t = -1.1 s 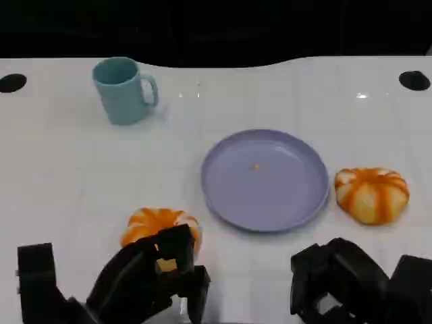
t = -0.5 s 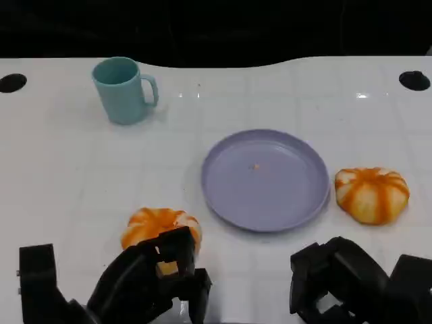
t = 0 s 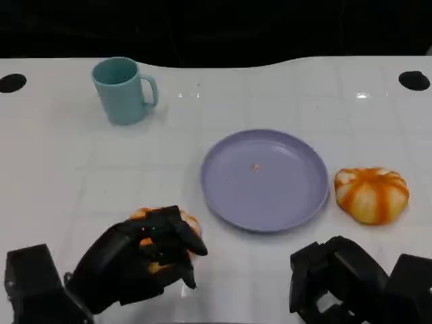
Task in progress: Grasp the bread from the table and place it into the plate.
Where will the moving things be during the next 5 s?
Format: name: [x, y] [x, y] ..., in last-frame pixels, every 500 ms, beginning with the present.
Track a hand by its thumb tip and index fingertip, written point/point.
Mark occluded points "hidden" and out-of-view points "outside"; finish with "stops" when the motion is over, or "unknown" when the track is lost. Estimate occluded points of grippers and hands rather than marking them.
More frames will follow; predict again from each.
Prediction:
orange-striped bread bun: [161, 239] [161, 239] [161, 239] [161, 239] [161, 239] [164, 238] [165, 238] [164, 232] [165, 211] [177, 185] [204, 168]
left robot hand: [192, 286]/[185, 261] [182, 269]/[169, 227] [161, 275]/[168, 213] [151, 273]/[171, 213] [147, 269]/[170, 215] [145, 264]/[174, 221] [154, 261]/[172, 219] [156, 260]/[169, 217] [153, 243]/[168, 199] [162, 217]/[179, 173] [189, 198]/[207, 155]

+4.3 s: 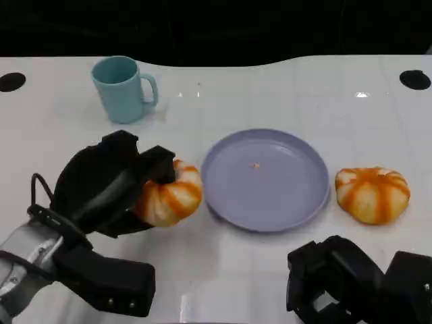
orange-striped bread bun: [166, 192] [193, 175] [220, 157] [248, 139] [245, 155] [243, 171] [240, 186] stops
left robot hand: [152, 225]/[168, 181] [178, 206]/[196, 162] [205, 187]/[223, 144] [231, 168]/[251, 125] [232, 178]/[249, 134] [234, 187]/[247, 143] [236, 196]/[245, 152] [240, 205]/[227, 175] [221, 227]/[201, 223] [205, 283]/[198, 250] [204, 314]/[193, 269]
right robot hand: [305, 320]/[290, 308] [302, 321]/[287, 313] [299, 323]/[284, 317] [296, 323]/[281, 321] [298, 323]/[283, 321] [300, 323]/[285, 322] [302, 323]/[287, 323] [303, 323]/[288, 321] [302, 323]/[288, 321] [302, 323]/[287, 322] [306, 323]/[290, 319]

